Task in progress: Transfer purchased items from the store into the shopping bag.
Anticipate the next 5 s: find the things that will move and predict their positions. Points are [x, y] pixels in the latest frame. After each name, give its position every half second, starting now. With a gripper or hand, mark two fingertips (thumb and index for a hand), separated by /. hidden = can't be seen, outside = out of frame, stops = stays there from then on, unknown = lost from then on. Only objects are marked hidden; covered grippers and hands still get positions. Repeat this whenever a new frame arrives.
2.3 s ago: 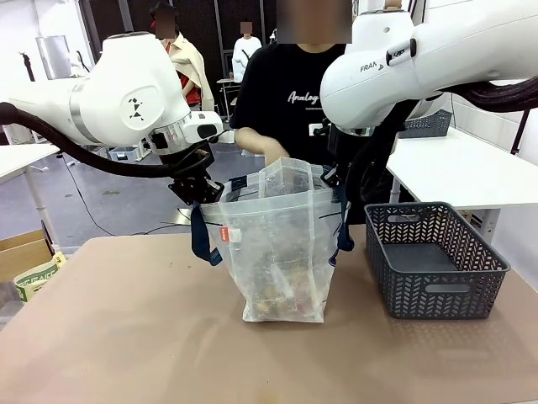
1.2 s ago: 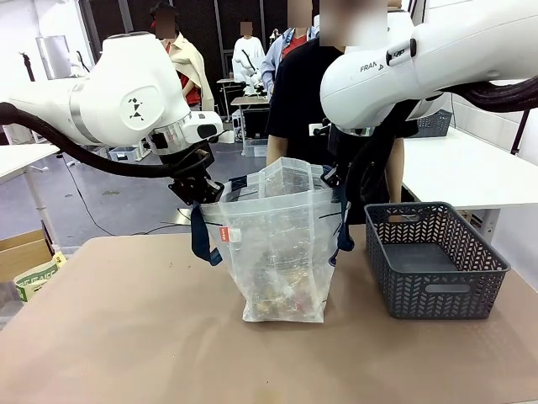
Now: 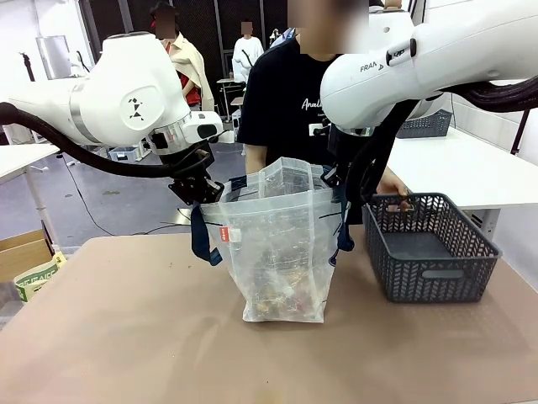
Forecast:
dark gray plastic basket: [429, 248] [451, 190] [468, 152] [483, 157] stops
hand on the left: outside outside outside [356, 229]/[363, 237] [352, 229]/[359, 237] [356, 229]/[363, 237] [348, 230]/[354, 238] [348, 229]/[355, 237] [355, 230]/[361, 237] [352, 230]/[358, 237] [346, 230]/[352, 237]
hand on the right: [402, 194]/[405, 207] [411, 160]/[411, 171] [427, 138]/[423, 149] [442, 143]/[438, 155] [450, 145]/[444, 156] [425, 135]/[423, 146] outside outside outside outside [401, 120]/[406, 125]
robot's left gripper: [211, 221]/[210, 221] [212, 221]/[212, 221] [225, 216]/[225, 216] [239, 210]/[238, 210] [244, 209]/[243, 209] [254, 207]/[254, 207] [259, 205]/[259, 205] [263, 208]/[262, 208] [264, 209]/[263, 209] [268, 208]/[268, 208] [275, 205]/[271, 206]
robot's right gripper: [343, 208]/[343, 209] [342, 209]/[342, 209] [330, 207]/[330, 207] [321, 205]/[320, 205] [314, 204]/[314, 204] [299, 199]/[299, 199] [292, 201]/[291, 201] [290, 202]/[290, 202] [287, 202]/[287, 202] [284, 204]/[284, 204] [283, 204]/[283, 204]

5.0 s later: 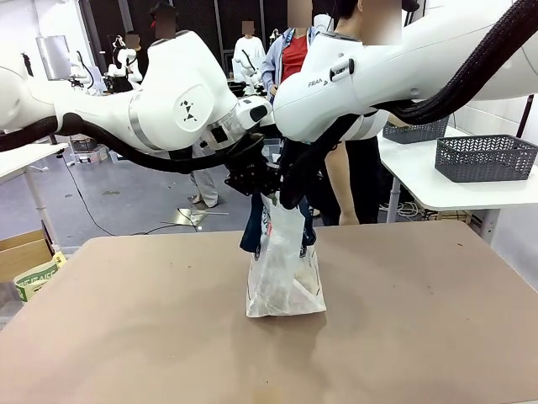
dark gray plastic basket: [415, 126] [435, 134] [452, 141] stops
hand on the left: [346, 230]/[352, 237] [350, 228]/[355, 236] [352, 227]/[357, 235] [348, 228]/[354, 235] [343, 228]/[348, 236] [335, 228]/[340, 236] [321, 221]/[323, 229] [308, 210]/[305, 220] [307, 206]/[304, 215] [308, 203]/[306, 213] [308, 201]/[306, 211]
hand on the right: [401, 120]/[406, 125] [420, 125]/[423, 132] [435, 129]/[436, 138] outside outside outside outside outside outside outside outside
robot's left gripper: [275, 205]/[271, 206] [289, 194]/[269, 197] [302, 185]/[269, 192] [302, 190]/[269, 197] [297, 206]/[264, 209] [291, 211]/[266, 211] [283, 212]/[275, 212] [279, 212]/[279, 212] stops
robot's right gripper: [283, 204]/[283, 204] [283, 202]/[283, 202] [283, 202]/[283, 202] [283, 201]/[283, 201] [283, 202]/[283, 202] [283, 202]/[282, 202] [283, 202]/[282, 202] [282, 201]/[282, 201] [282, 201]/[282, 201] [292, 197]/[276, 194] [310, 186]/[278, 179]

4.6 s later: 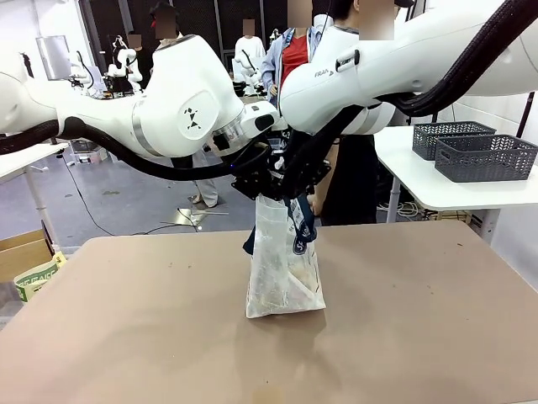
translucent shopping bag with blue handles: [285, 240] [285, 240] [285, 240] [285, 240] [285, 240] [285, 240] [273, 236] [240, 225] [198, 209] [155, 197] [139, 195]
hand on the left: [308, 203]/[306, 213] [308, 200]/[307, 211] [308, 199]/[307, 209] [307, 198]/[306, 207] [306, 196]/[305, 207] [306, 199]/[305, 209] [307, 204]/[307, 214] [308, 211]/[311, 219] [311, 212]/[316, 220] stops
robot's left gripper: [279, 212]/[278, 212] [279, 212]/[278, 212] [279, 212]/[278, 212] [279, 212]/[278, 212] [279, 212]/[278, 212] [279, 212]/[278, 212] [276, 209]/[275, 209] [237, 181]/[237, 181] [195, 161]/[195, 161] [153, 156]/[152, 156] [131, 151]/[130, 151]
robot's right gripper: [296, 195]/[276, 191] [315, 184]/[280, 176] [339, 174]/[304, 163] [361, 166]/[329, 153] [381, 173]/[355, 164] stops

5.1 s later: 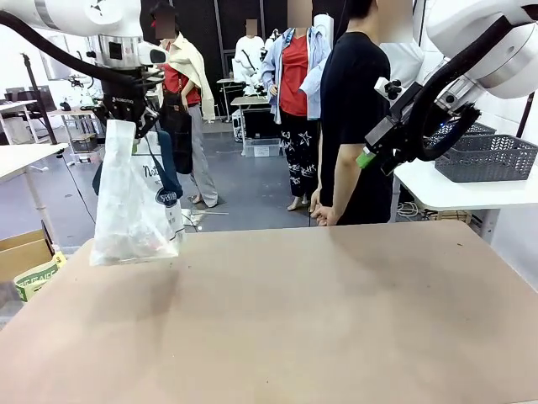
translucent shopping bag with blue handles: [137, 195] [145, 201] [122, 200] [92, 202] [80, 220] [81, 235] [76, 239] [74, 241] [73, 247] stops
robot's left gripper: [133, 154]/[132, 154] [134, 160]/[133, 159] [108, 155]/[107, 155] [76, 160]/[75, 160] [69, 179]/[68, 179] [59, 199]/[59, 199] [48, 208]/[47, 208] [48, 210]/[47, 210] [54, 212]/[38, 209] [58, 201]/[24, 194] [59, 191]/[18, 184]

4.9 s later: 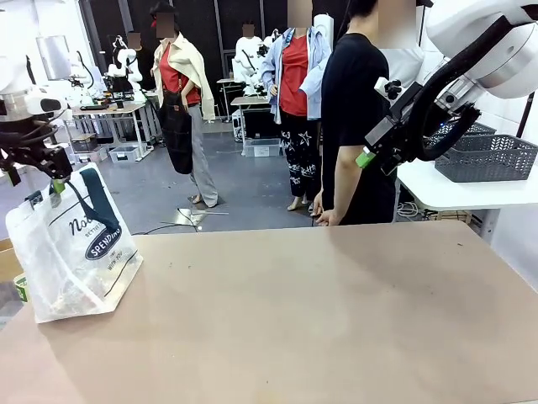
robot's left gripper: [59, 192]/[18, 184] [57, 189]/[16, 182] [55, 189]/[14, 181] [76, 174]/[40, 167] [112, 160]/[86, 154] [135, 172]/[120, 171] [136, 179]/[129, 176] [143, 176]/[140, 170] stops
robot's right gripper: [383, 174]/[359, 166] [383, 174]/[359, 166] [383, 174]/[359, 166] [383, 174]/[359, 166] [384, 173]/[360, 166] [378, 174]/[368, 181] [370, 166]/[367, 176] [370, 160]/[366, 170] stops

